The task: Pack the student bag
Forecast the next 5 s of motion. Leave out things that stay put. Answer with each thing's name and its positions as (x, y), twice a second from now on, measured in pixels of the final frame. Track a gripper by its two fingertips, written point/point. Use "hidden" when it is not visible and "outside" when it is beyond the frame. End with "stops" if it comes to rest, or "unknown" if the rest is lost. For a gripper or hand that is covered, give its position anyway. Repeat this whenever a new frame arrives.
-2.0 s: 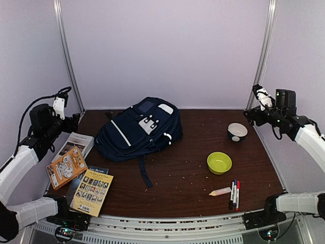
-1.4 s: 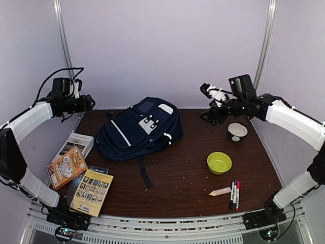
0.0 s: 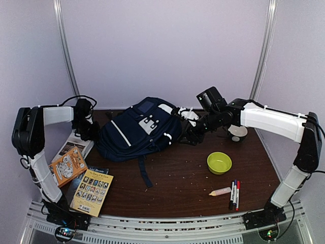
navy blue backpack: (140, 130) (146, 131) (159, 137) (158, 138) (160, 139) (161, 140) (162, 141) stops
left gripper: (101, 137)/(101, 132) (110, 140)/(111, 136) (134, 159)/(135, 156) (123, 139)/(123, 133) (121, 142)/(120, 137) (119, 147)/(118, 142) (116, 151)/(116, 148) (102, 164)/(102, 158) (91, 176)/(93, 168) (89, 184)/(92, 175) (95, 192)/(94, 183)
right gripper: (180, 141)/(193, 145) (180, 141)/(193, 145) (182, 143)/(193, 146) (160, 150)/(172, 151) (165, 154)/(175, 155) (171, 157)/(178, 158) (177, 160)/(181, 162) (159, 164)/(166, 166) (135, 170)/(146, 171) (122, 175)/(131, 174) (113, 181)/(121, 180)

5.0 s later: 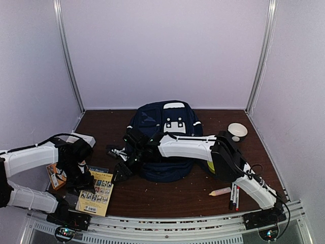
yellow book with portraits: (95, 193) (103, 191) (104, 190) (105, 190) (107, 177) (111, 154) (120, 143) (133, 128) (149, 123) (152, 120) (154, 115)
left gripper: (95, 193)/(94, 184) (98, 191)/(96, 184) (95, 194)/(93, 188) (92, 197)/(91, 192) (95, 184)/(94, 182) (101, 164)/(100, 162) (108, 157)/(107, 155) (115, 151)/(114, 147) (124, 132)/(122, 129) (142, 129)/(140, 125) (148, 132)/(145, 129)
right gripper: (112, 182)/(120, 180) (117, 178)/(122, 177) (117, 178)/(122, 177) (117, 178)/(123, 177) (122, 174)/(126, 173) (126, 159)/(130, 161) (127, 147)/(132, 149) (138, 131)/(142, 133) (154, 126)/(158, 127) (157, 124)/(161, 125) (159, 119)/(162, 120)

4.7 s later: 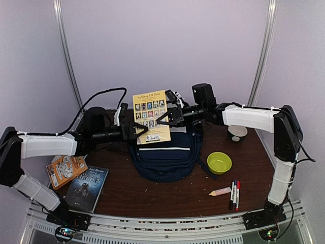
yellow book with portraits: (151, 117) (156, 113) (157, 114) (157, 114) (157, 115) (157, 115) (154, 117) (142, 126) (123, 138) (121, 142) (124, 142)
left gripper: (148, 130)/(145, 127) (147, 134)/(145, 131) (147, 135)/(144, 132) (149, 129)/(146, 127) (151, 130)/(148, 128) (149, 135)/(146, 133) (145, 137)/(143, 136) (132, 145)/(130, 143) (114, 156)/(112, 154) (110, 159)/(108, 158) (109, 160)/(107, 158)
right gripper: (156, 121)/(160, 122) (160, 118)/(164, 119) (161, 118)/(165, 119) (162, 118)/(165, 119) (162, 119)/(165, 120) (162, 119)/(165, 120) (165, 121)/(169, 122) (169, 140)/(175, 141) (173, 168)/(180, 169) (171, 170)/(176, 171) (169, 151)/(172, 152)

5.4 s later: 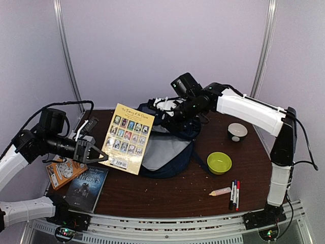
yellow book with portraits: (127, 139) (141, 154) (151, 162) (161, 157) (162, 145) (166, 137) (166, 133) (165, 134) hidden hidden hidden
left gripper: (108, 158)/(106, 157) (120, 169)/(119, 167) (131, 176)/(129, 174) (147, 169)/(146, 167) (153, 158)/(151, 157) (159, 148)/(157, 147) (159, 144)/(157, 142) (151, 146)/(148, 141) (109, 152)/(98, 154) (78, 156)/(63, 167) (66, 160)/(50, 175)
right gripper: (166, 127)/(169, 128) (167, 120)/(170, 122) (167, 120)/(170, 121) (167, 120)/(170, 122) (168, 123)/(171, 125) (168, 124)/(171, 126) (168, 126)/(171, 128) (167, 130)/(170, 131) (169, 150)/(177, 151) (164, 162)/(175, 163) (152, 161)/(165, 162)

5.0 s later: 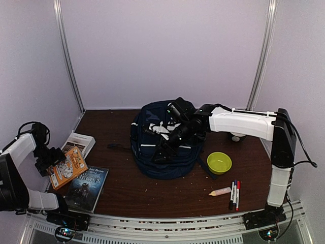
orange paperback book: (67, 168) (68, 167) (68, 167) (68, 167) (69, 166) (72, 162) (77, 155) (78, 152) (78, 152) (78, 152) (85, 153)
left gripper: (66, 160)/(49, 175) (76, 161)/(60, 175) (75, 160)/(59, 174) (65, 158)/(48, 175) (66, 163)/(51, 182) (68, 160)/(56, 178) (76, 158)/(67, 171) (76, 147)/(65, 160) (72, 137)/(59, 150) (78, 140)/(66, 150) (85, 146)/(73, 153)
right gripper: (152, 161)/(165, 162) (152, 163)/(165, 165) (152, 165)/(165, 166) (153, 166)/(165, 167) (153, 167)/(166, 168) (151, 166)/(162, 166) (140, 157)/(149, 158) (129, 149)/(139, 153) (117, 146)/(129, 151) (107, 149)/(117, 153) (105, 150)/(113, 154)

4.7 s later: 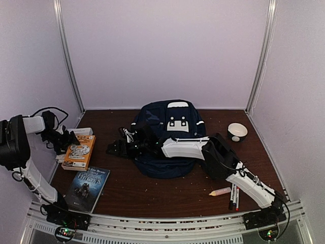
orange paperback book: (79, 152) (88, 153) (97, 155) (103, 157) (105, 157) (105, 156) (106, 153) (103, 144) (101, 128) (124, 138) (139, 145)
left gripper: (80, 144)/(68, 152) (87, 146)/(76, 153) (94, 151)/(83, 156) (97, 155)/(88, 161) (99, 156)/(90, 163) (101, 155)/(91, 162) (100, 151)/(93, 155) (96, 141)/(92, 143) (93, 126)/(90, 127) (113, 134)/(110, 135) (126, 140)/(123, 140)
right gripper: (106, 151)/(115, 155) (105, 150)/(112, 154) (106, 149)/(112, 154) (108, 150)/(116, 154) (110, 154)/(117, 156) (111, 155)/(119, 157) (112, 155)/(119, 157) (112, 153)/(118, 155) (120, 132)/(127, 136) (143, 125)/(150, 128) (159, 122)/(166, 126)

